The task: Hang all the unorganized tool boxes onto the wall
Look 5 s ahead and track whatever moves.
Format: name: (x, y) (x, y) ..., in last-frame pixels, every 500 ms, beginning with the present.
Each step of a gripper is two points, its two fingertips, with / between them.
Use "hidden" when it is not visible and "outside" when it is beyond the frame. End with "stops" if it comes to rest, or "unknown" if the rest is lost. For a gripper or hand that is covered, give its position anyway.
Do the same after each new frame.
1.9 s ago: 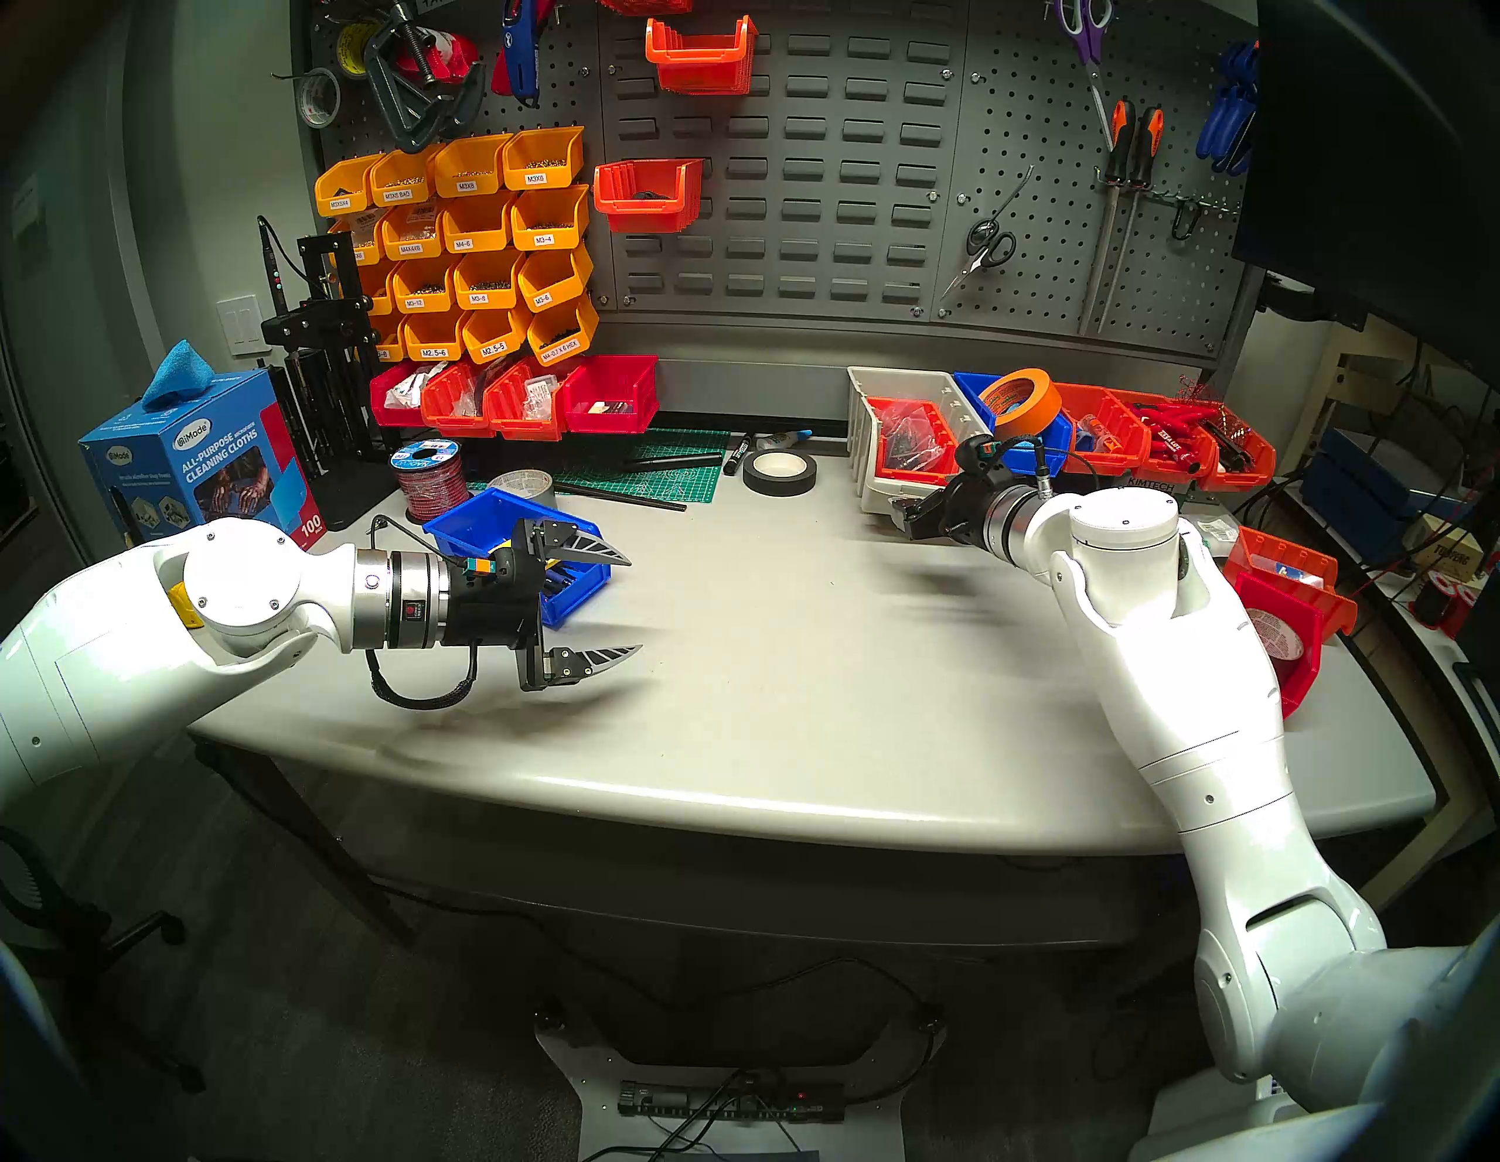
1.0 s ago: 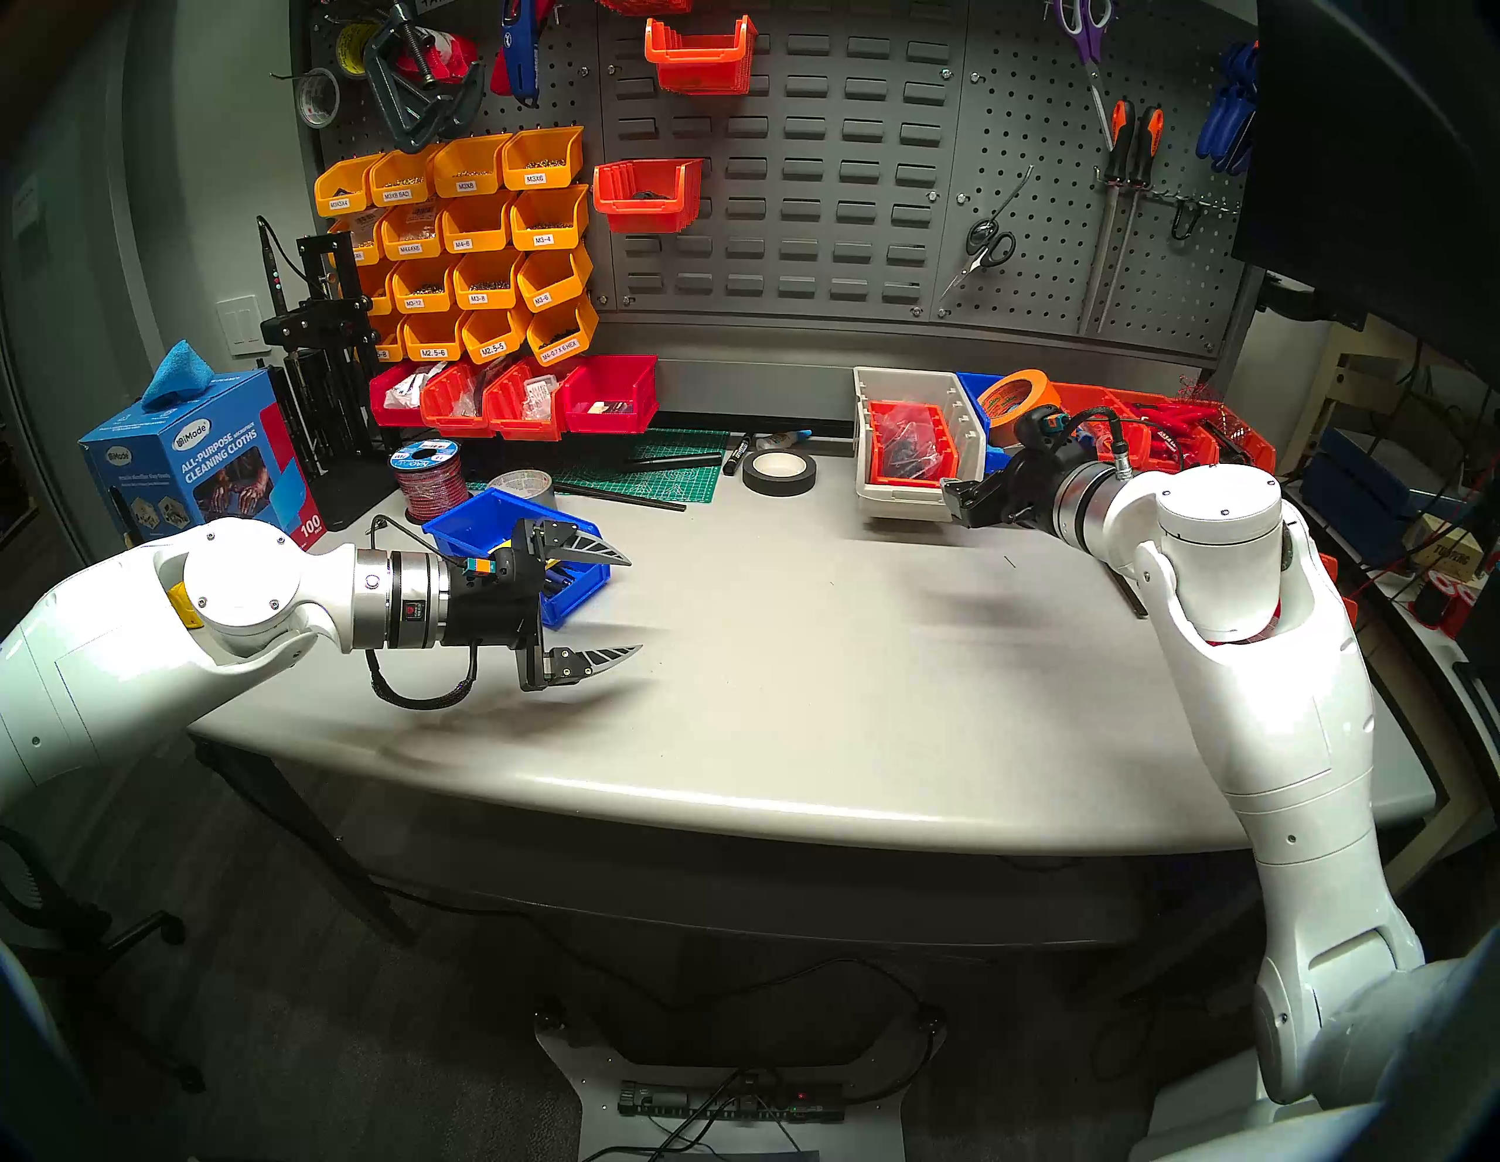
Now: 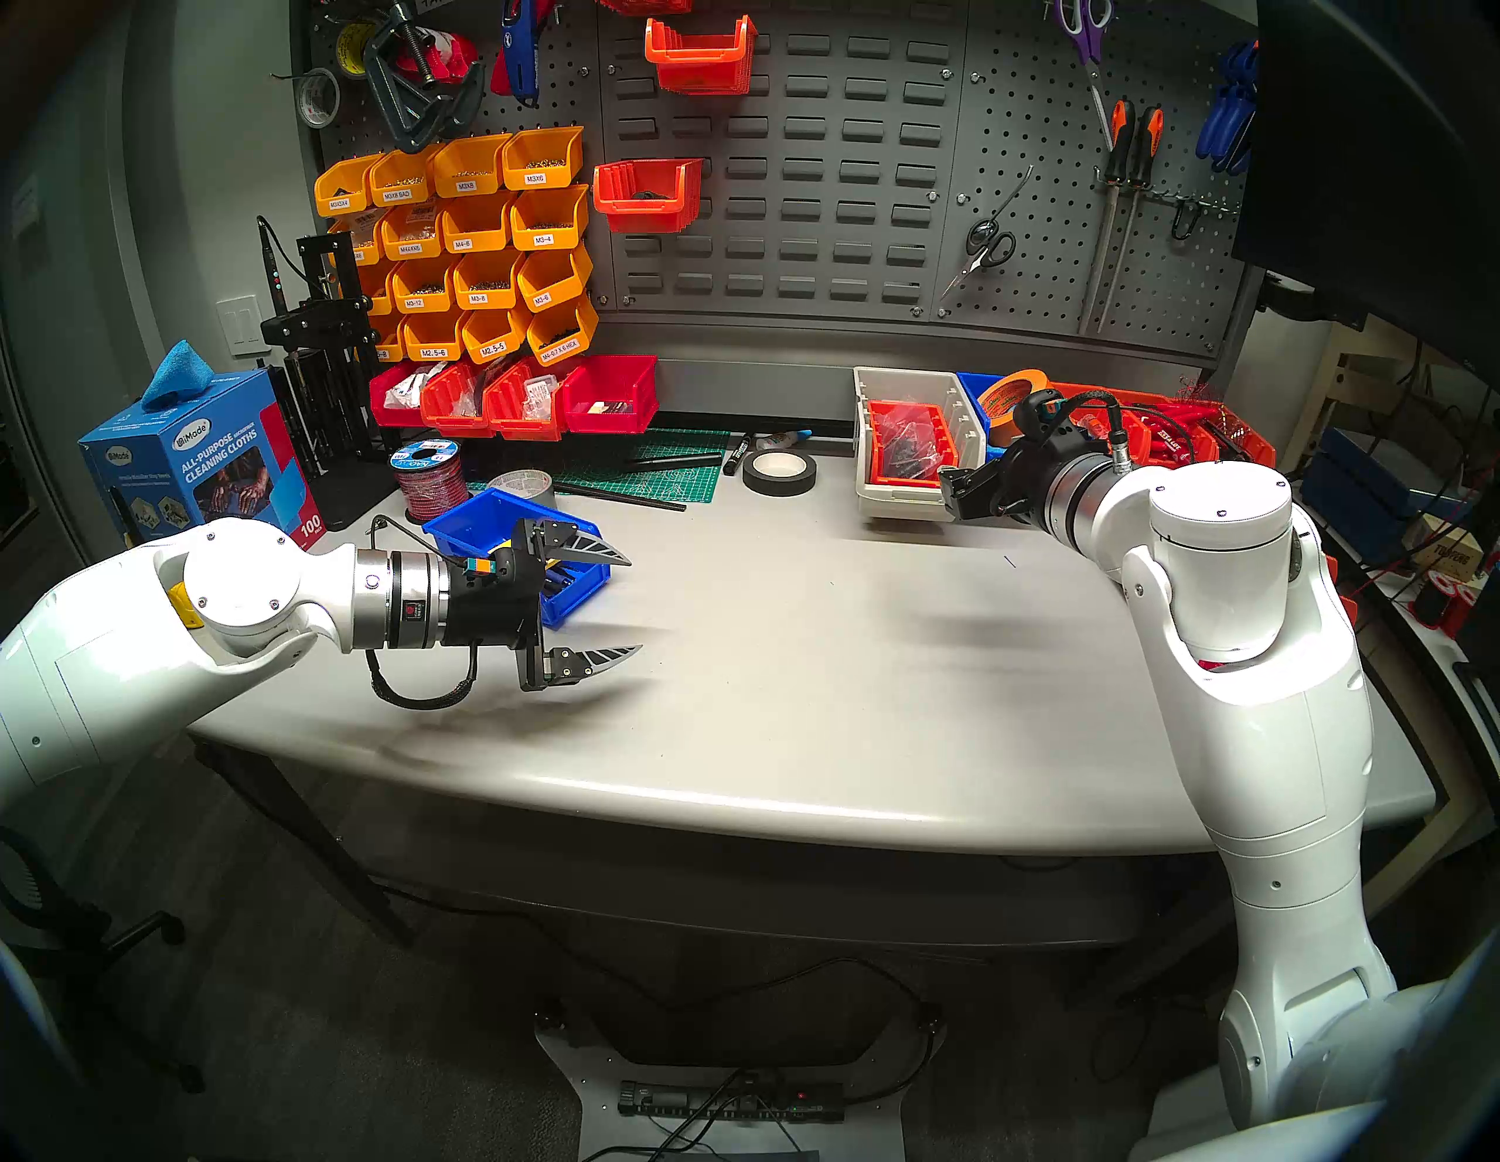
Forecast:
robot's left gripper: (590, 555)/(599, 638) (590, 555)/(598, 638) (590, 555)/(599, 638) (590, 555)/(599, 638) (594, 549)/(606, 629) (647, 504)/(673, 576) (690, 522)/(706, 599) (696, 524)/(710, 603) (673, 506)/(697, 579) (653, 494)/(686, 560) (638, 490)/(677, 551)

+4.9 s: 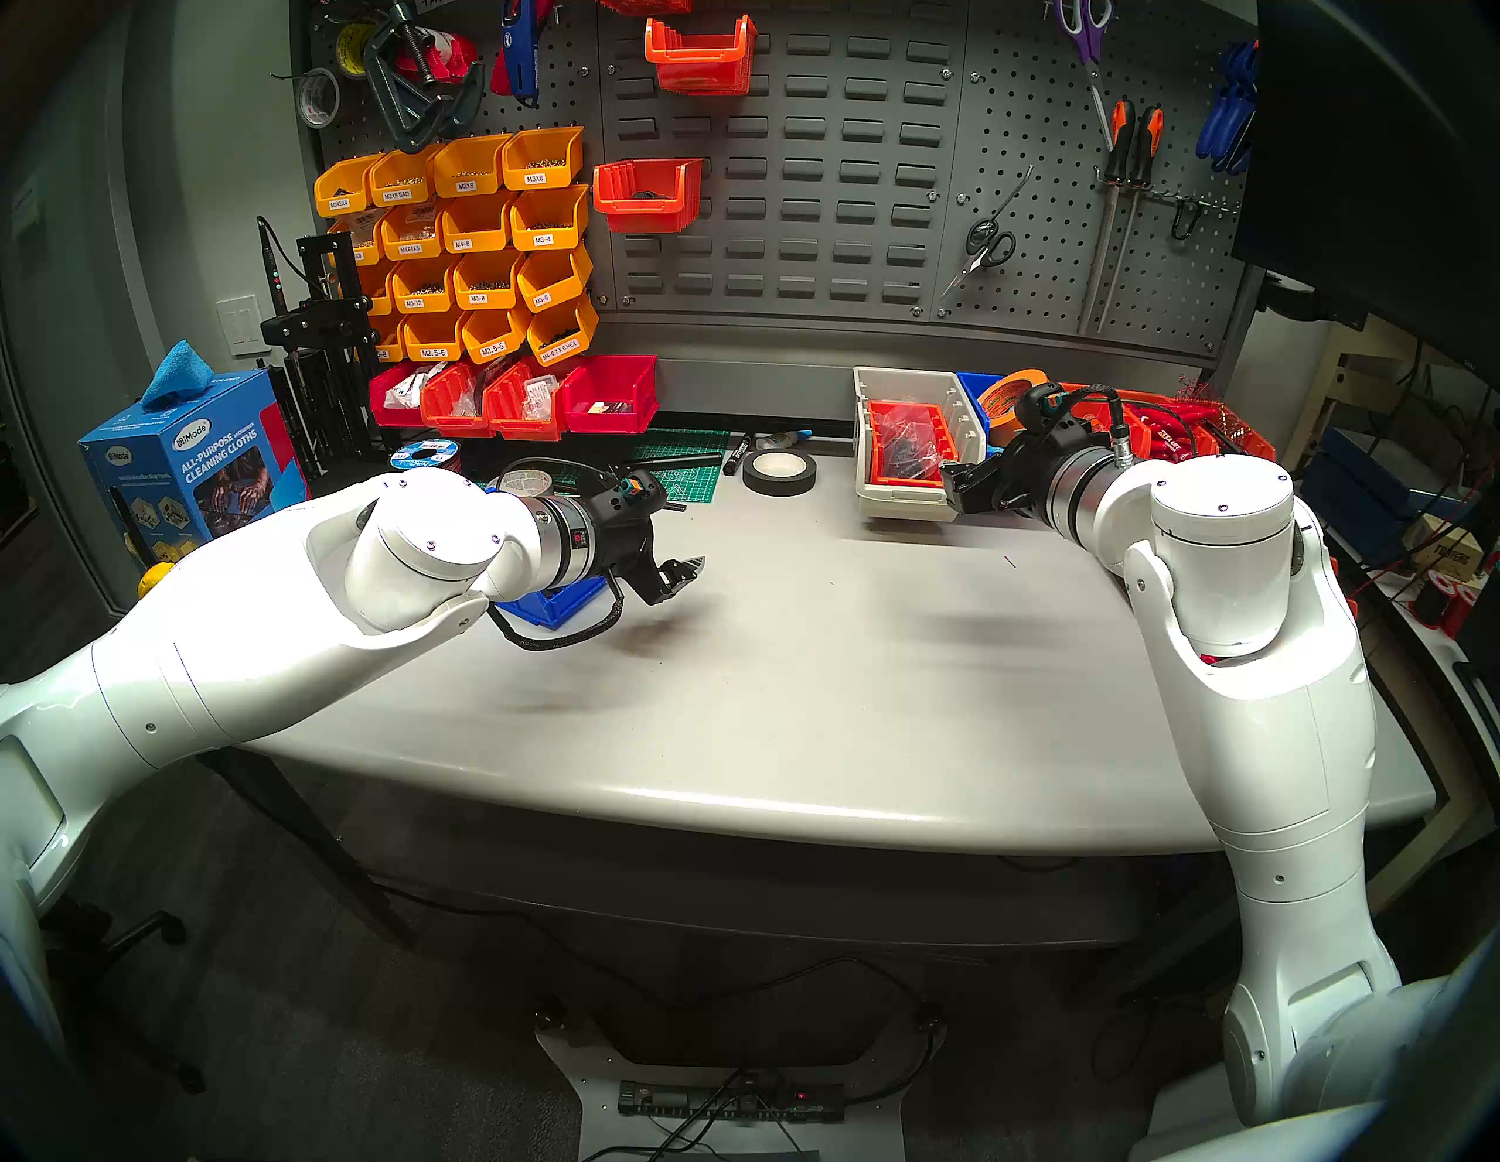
robot's left gripper: (643, 492)/(680, 554) (623, 482)/(666, 543) (590, 466)/(645, 518) (561, 462)/(622, 504) (541, 471)/(606, 505) (529, 478)/(594, 509) (528, 476)/(594, 508) (523, 495)/(590, 522) (510, 506)/(577, 534) (505, 510)/(571, 543) (504, 517)/(568, 552)

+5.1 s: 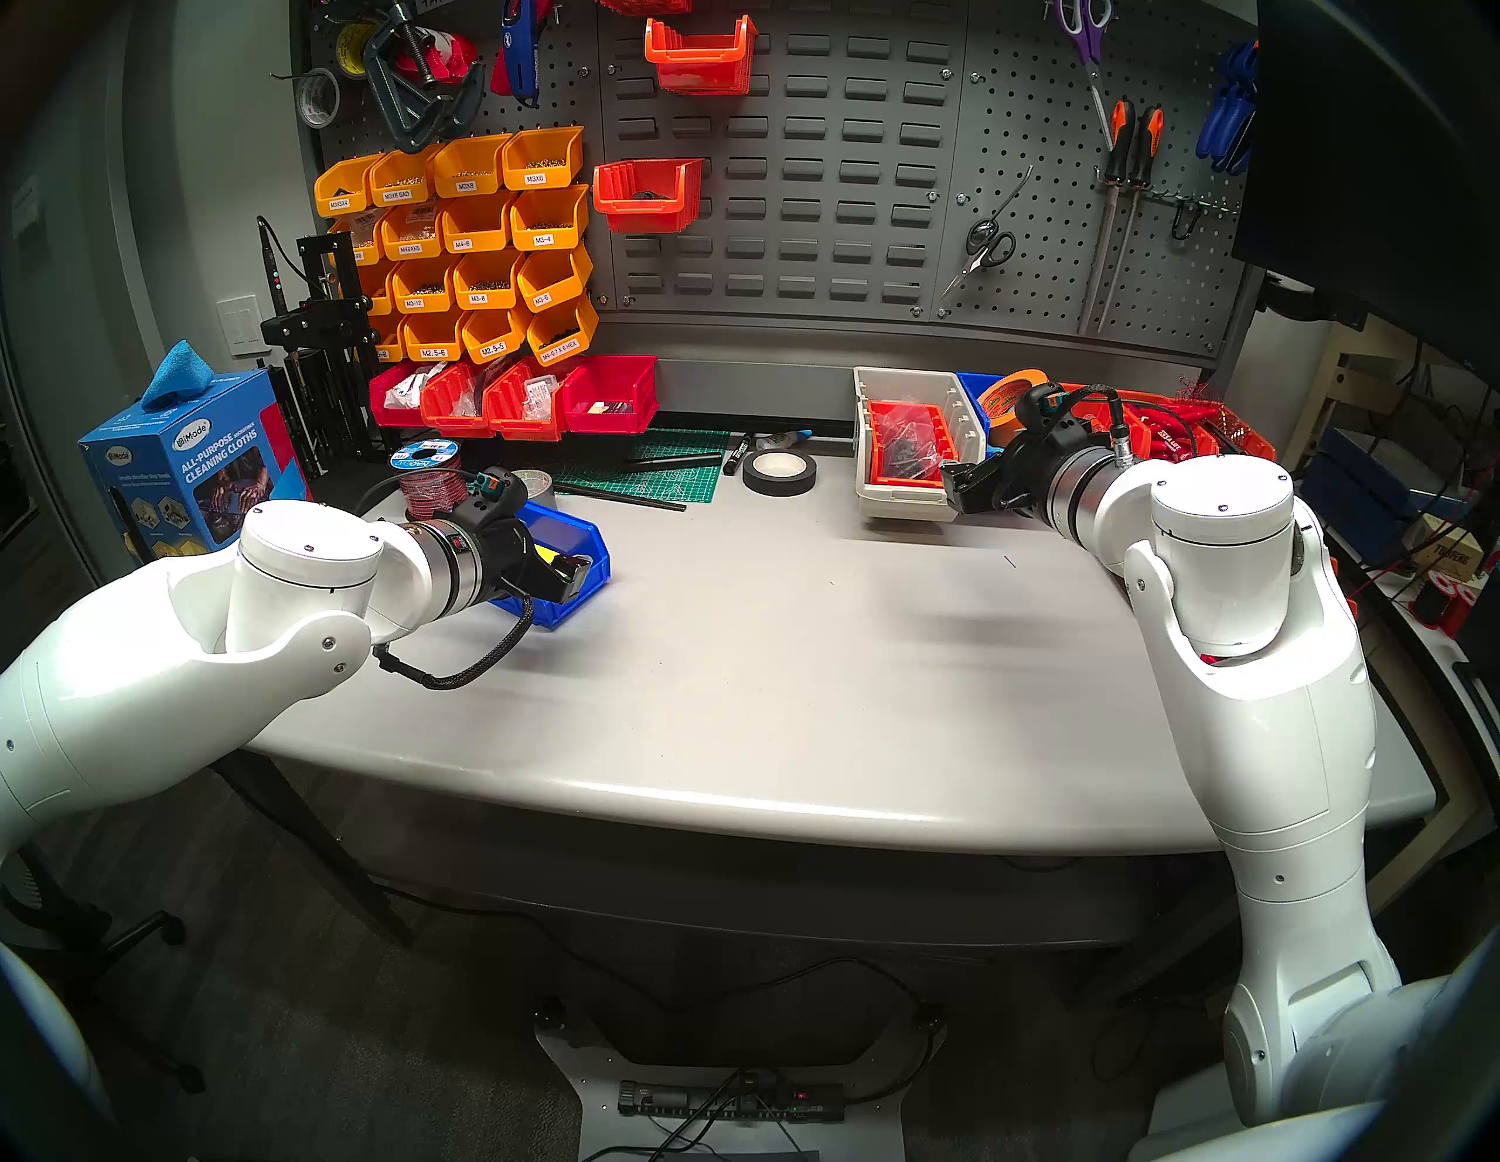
blue plastic bin with yellow pad: (518, 555) (514, 557) (506, 559) (493, 563) (484, 564) (489, 560) (532, 563) (568, 581) stops
robot's left gripper: (503, 521)/(567, 557) (481, 538)/(544, 574) (464, 538)/(525, 575) (454, 543)/(515, 582) (430, 545)/(492, 584) (463, 543)/(521, 588) (512, 542)/(566, 592) (547, 543)/(594, 604) (549, 532)/(593, 597) (536, 504)/(590, 562) (521, 509)/(587, 545)

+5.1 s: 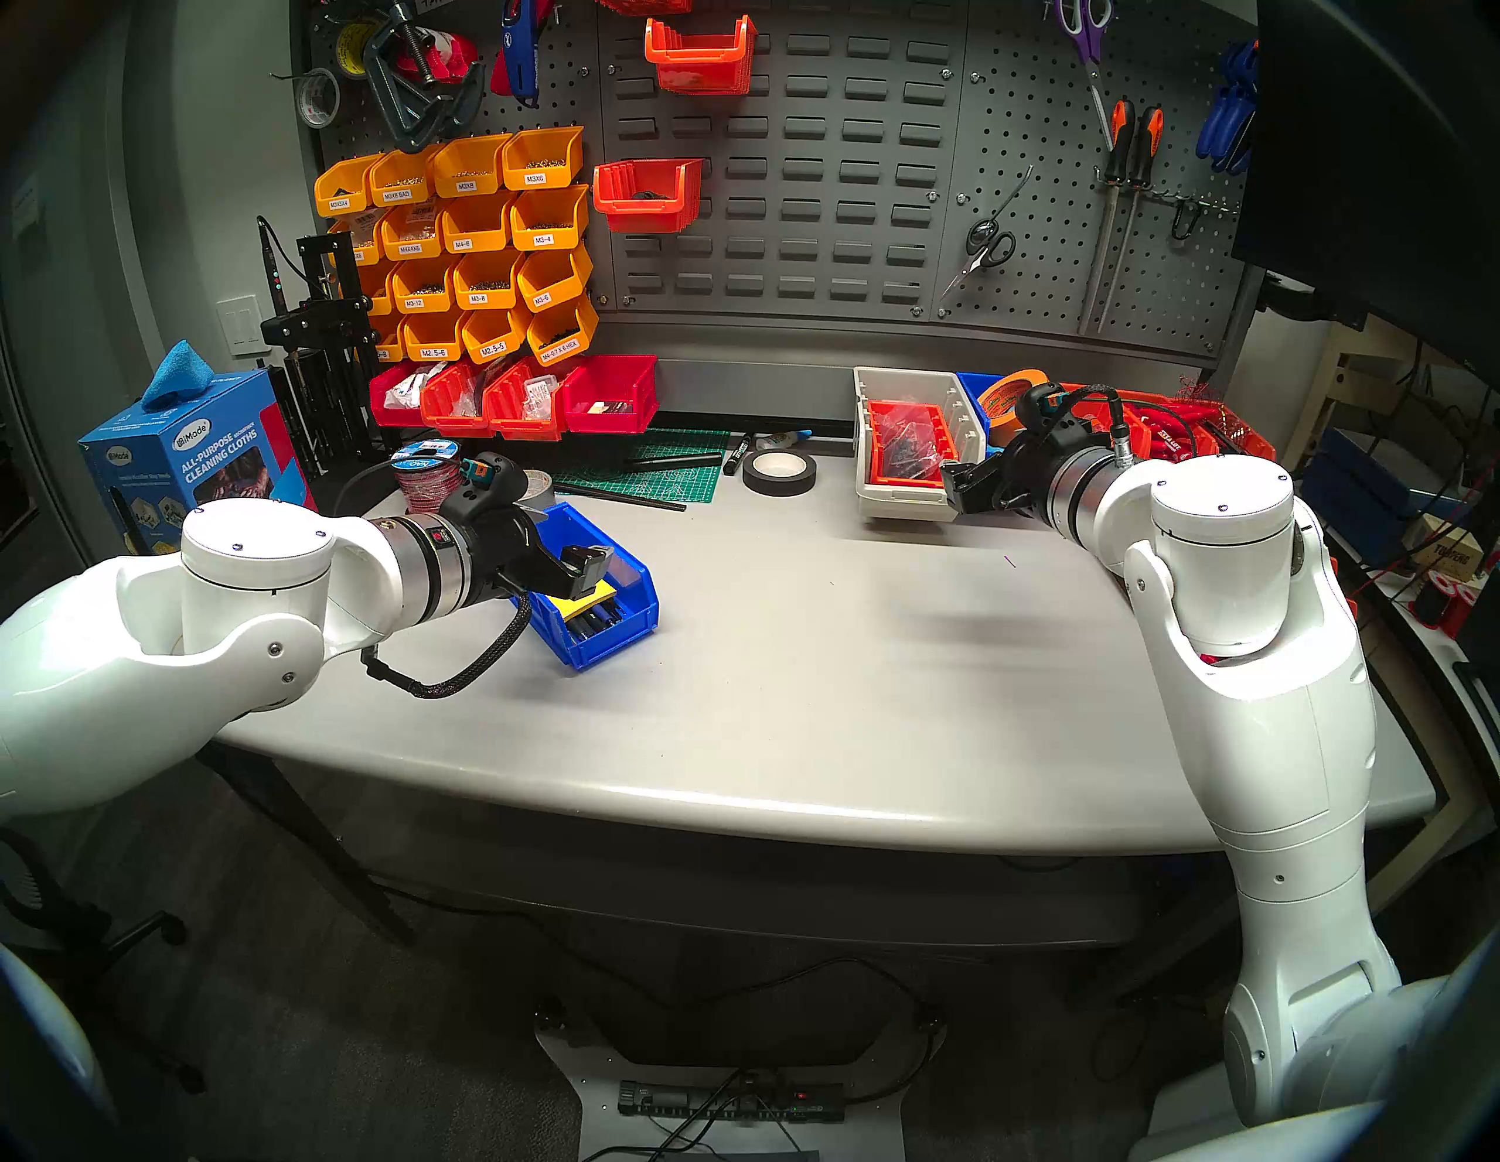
robot's left gripper: (519, 514)/(585, 549) (493, 515)/(558, 546) (491, 512)/(556, 542) (503, 510)/(565, 541) (500, 508)/(559, 542) (507, 501)/(563, 537) (517, 497)/(570, 534) (531, 497)/(580, 536) (569, 518)/(571, 520) (592, 514)/(593, 515) (621, 510)/(622, 512)

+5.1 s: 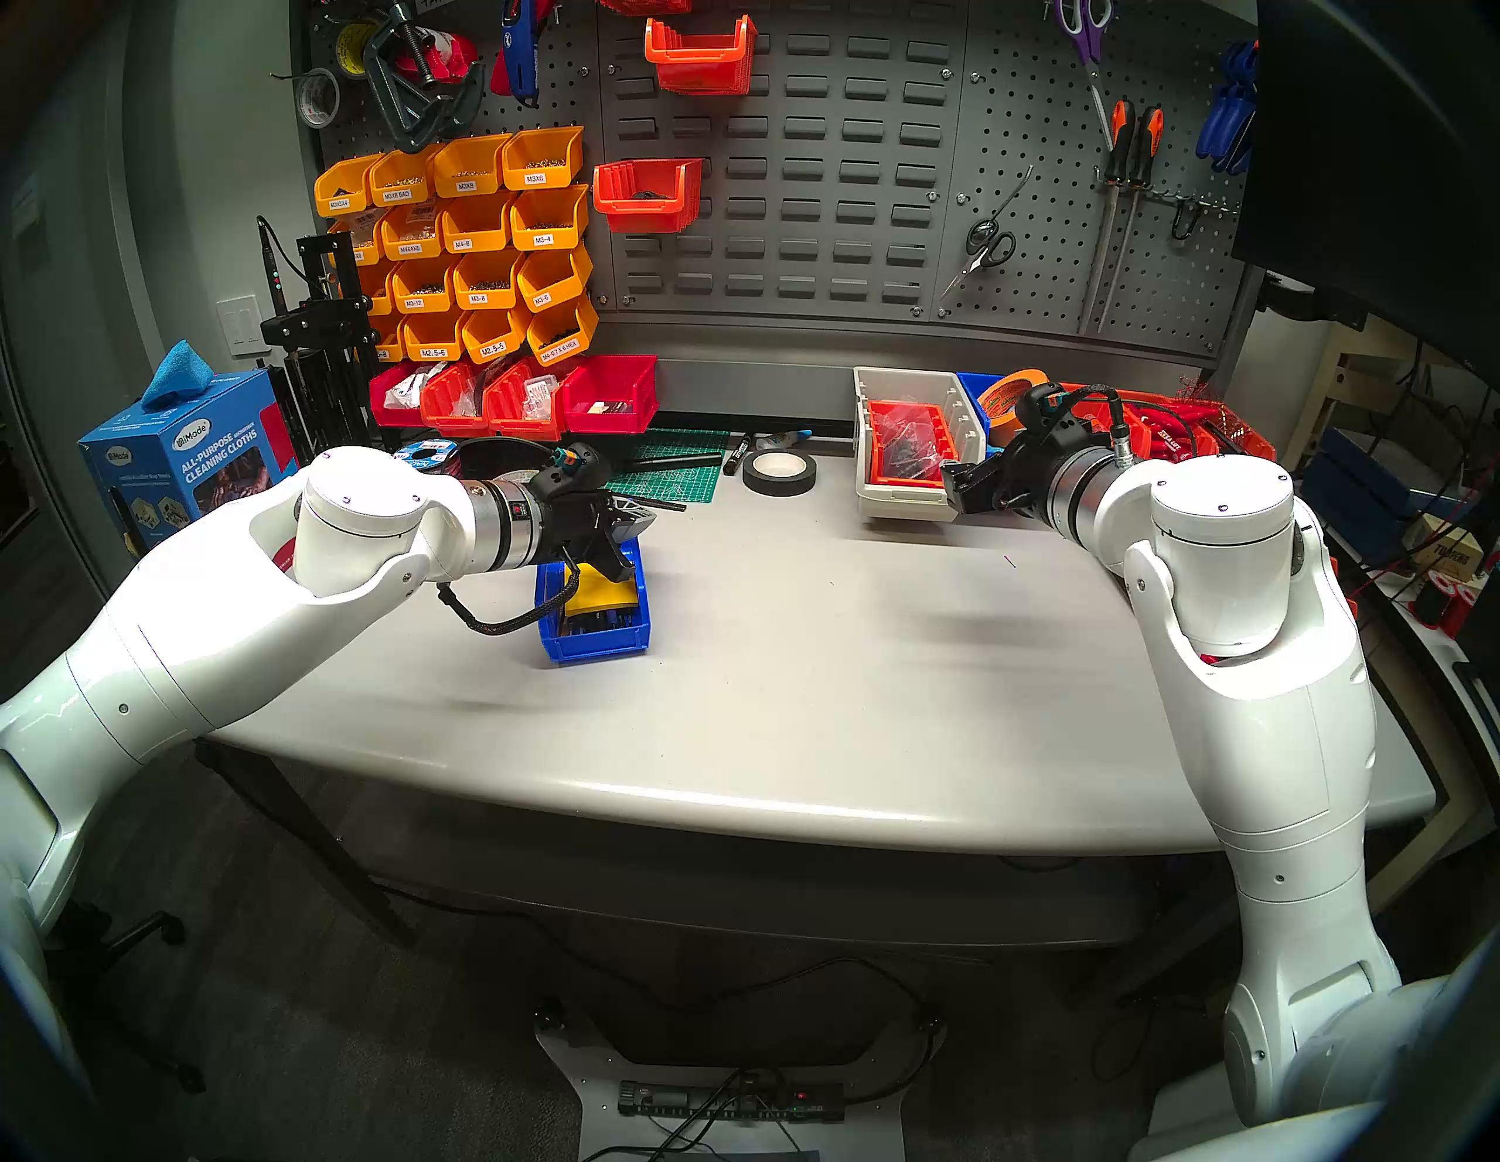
robot's left gripper: (627, 510)/(628, 512) (615, 494)/(637, 519) (580, 485)/(630, 529) (559, 467)/(613, 509) (528, 483)/(586, 518) (505, 476)/(566, 506) (499, 498)/(561, 523) (490, 520)/(553, 544) stops

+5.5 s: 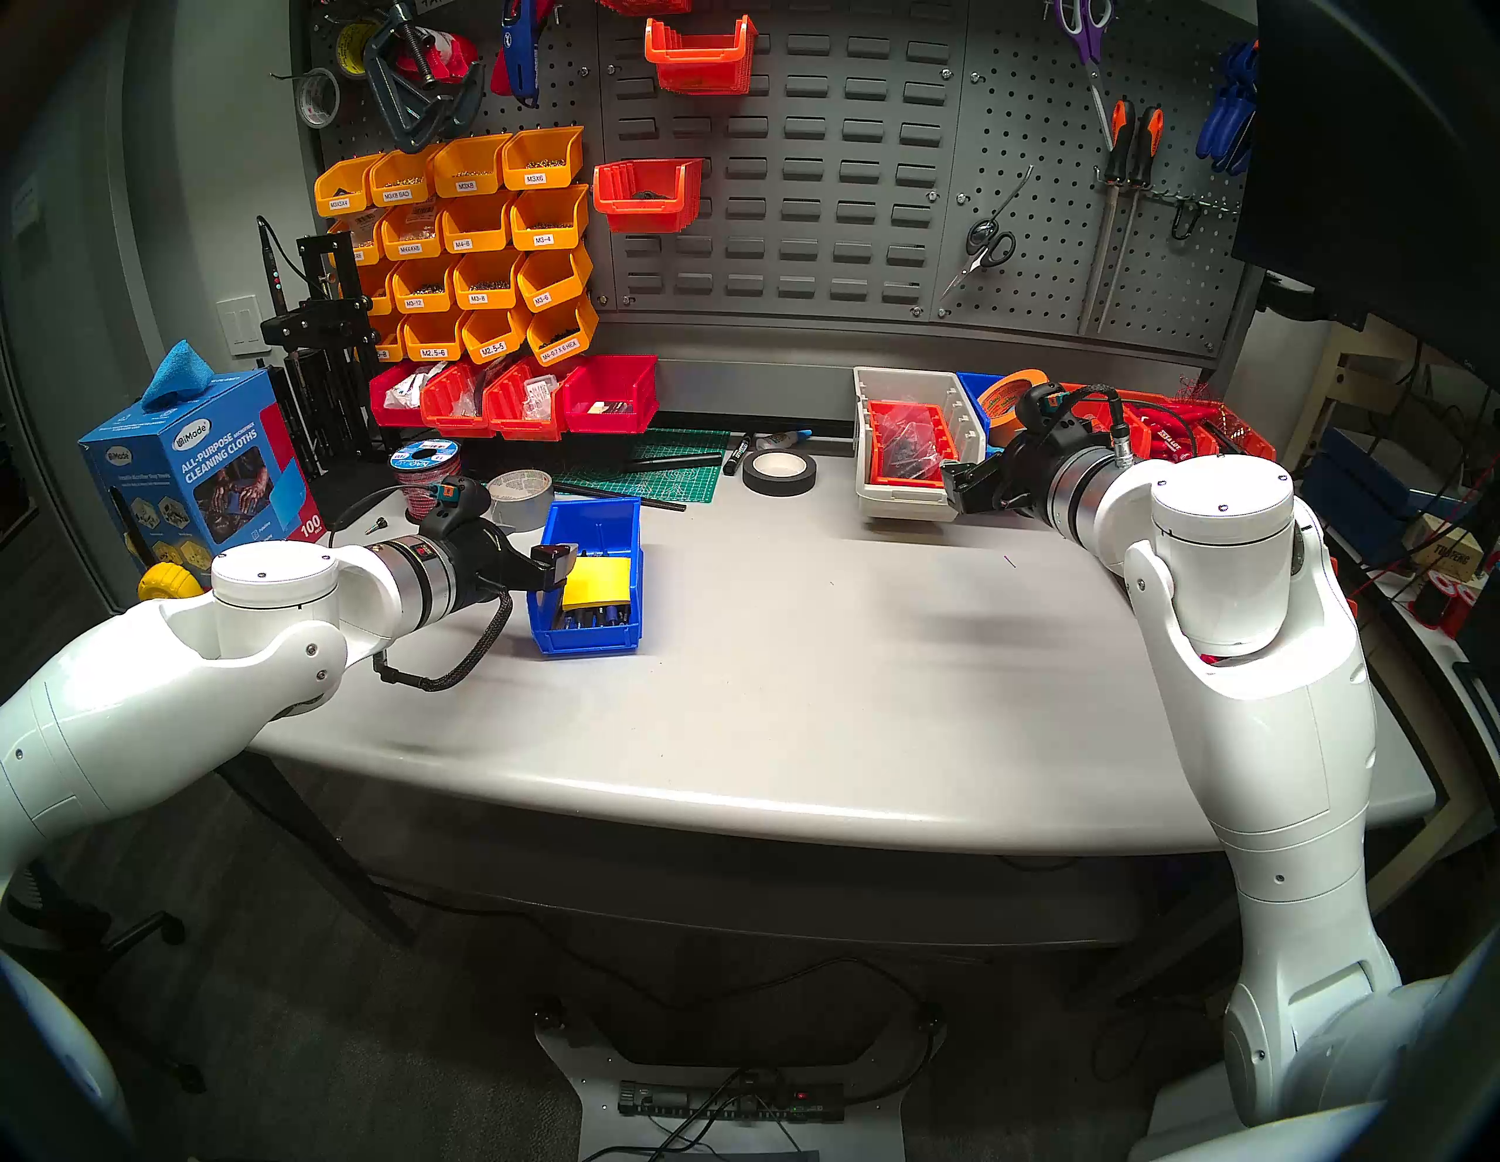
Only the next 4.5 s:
blue plastic bin with yellow pad: (586, 576) (588, 576) (588, 576) (588, 576) (585, 577) (583, 577) (593, 572) (611, 556) (632, 533) (654, 509)
robot's left gripper: (490, 528)/(553, 547) (500, 538)/(566, 558) (483, 548)/(551, 567) (477, 564)/(546, 582) (476, 564)/(544, 581) (510, 566)/(514, 567) (520, 554)/(523, 555) (540, 533)/(543, 533) (564, 504)/(566, 504) (586, 482)/(588, 483)

